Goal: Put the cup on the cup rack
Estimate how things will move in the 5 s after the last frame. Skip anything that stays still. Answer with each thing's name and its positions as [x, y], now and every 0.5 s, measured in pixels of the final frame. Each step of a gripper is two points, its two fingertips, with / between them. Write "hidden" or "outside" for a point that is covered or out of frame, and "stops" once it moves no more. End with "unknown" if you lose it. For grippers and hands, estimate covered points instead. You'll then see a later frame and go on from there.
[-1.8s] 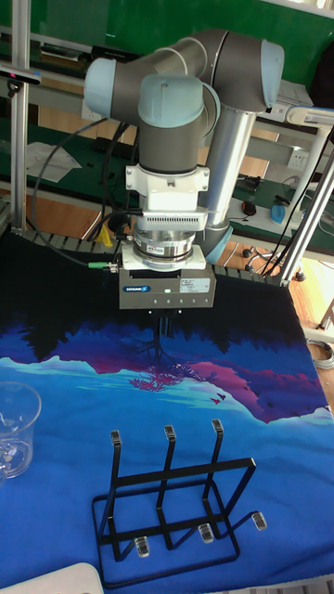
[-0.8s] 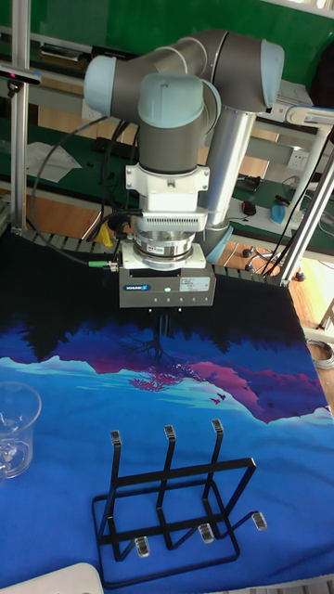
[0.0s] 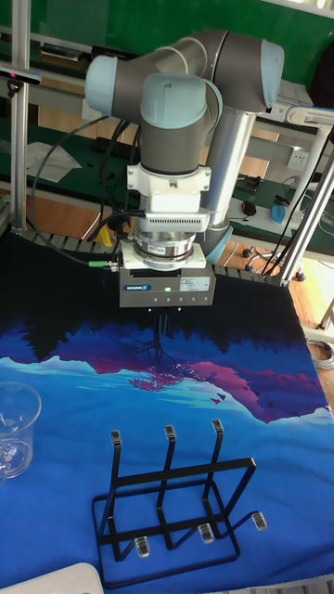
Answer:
robot gripper: [159, 334]/[168, 334] [142, 332]/[151, 332] [126, 330]/[134, 330] [125, 327]/[133, 328] [135, 325]/[143, 326] [146, 323]/[153, 324] [146, 331]/[154, 331] [140, 346]/[148, 346] [111, 364]/[120, 364] [73, 377]/[82, 376] [73, 374]/[82, 373]

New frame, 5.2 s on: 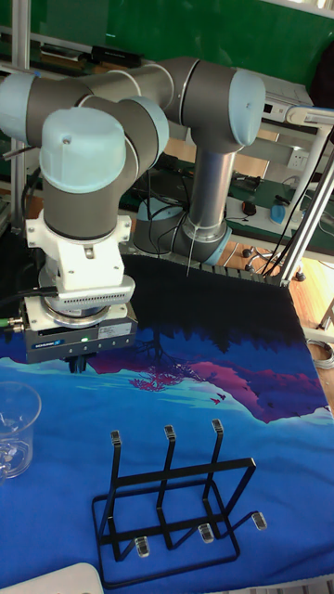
robot gripper: [74, 373]/[82, 372] [78, 374]/[87, 373] [50, 388]/[57, 388] [0, 412]/[5, 411] [2, 413]/[9, 412] [3, 414]/[13, 413] [3, 422]/[12, 421] [1, 440]/[5, 439] [0, 456]/[0, 455] [0, 463]/[0, 462] [0, 464]/[0, 463]

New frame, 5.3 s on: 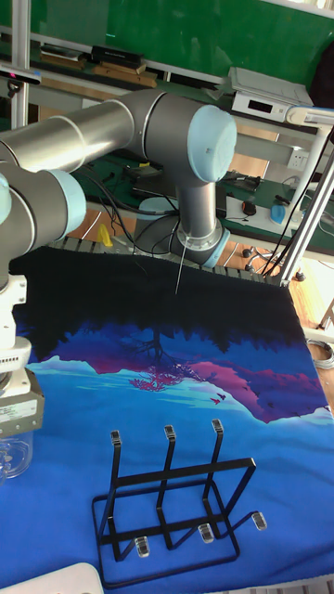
clear plastic cup with handle: [10, 431] [11, 429] [12, 428] [13, 427] [13, 426] [14, 426] [14, 426] [14, 425] [15, 422] stops
robot gripper: [0, 465]/[0, 463] [6, 459]/[11, 456] [13, 452]/[22, 450] [14, 452]/[25, 450] [10, 458]/[21, 456] [8, 463]/[19, 460] [15, 462]/[26, 458] [22, 457]/[31, 453] [27, 448]/[36, 443] [39, 447]/[47, 441] [42, 449]/[49, 443]

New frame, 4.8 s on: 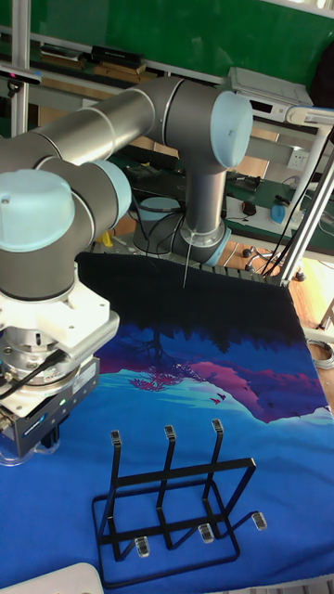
robot gripper: [47, 447]/[55, 442] [33, 452]/[41, 446] [30, 452]/[38, 445] [41, 447]/[49, 441] [48, 450]/[56, 444] [44, 448]/[52, 443] [23, 440]/[32, 437] [19, 446]/[28, 442] [28, 460]/[37, 456] [40, 470]/[49, 465] [54, 473]/[62, 468]

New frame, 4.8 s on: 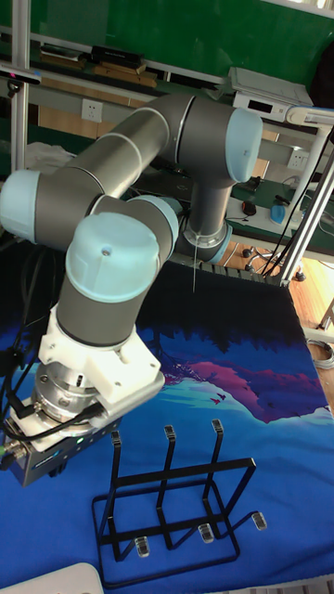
clear plastic cup with handle: [18, 420] [18, 420] hidden hidden hidden hidden hidden hidden [23, 416] [27, 413] [27, 413]
robot gripper: [53, 477]/[61, 471] [55, 467]/[63, 462] [47, 469]/[55, 464] [39, 471]/[47, 465] [40, 460]/[47, 454] [42, 446]/[49, 440] [48, 436]/[54, 430] [54, 427]/[60, 421] [60, 421]/[66, 414] [69, 422]/[75, 416] [66, 425]/[74, 420]

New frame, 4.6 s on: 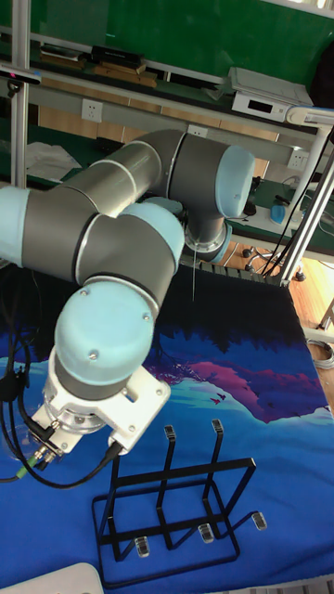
robot gripper: [69, 422]/[75, 416] [66, 426]/[74, 422] [63, 430]/[73, 428] [60, 439]/[70, 438] [55, 458]/[66, 458] [51, 476]/[62, 478] [46, 486]/[57, 489] [41, 483]/[52, 486] [45, 442]/[56, 445] [54, 404]/[68, 409] [59, 385]/[78, 393]

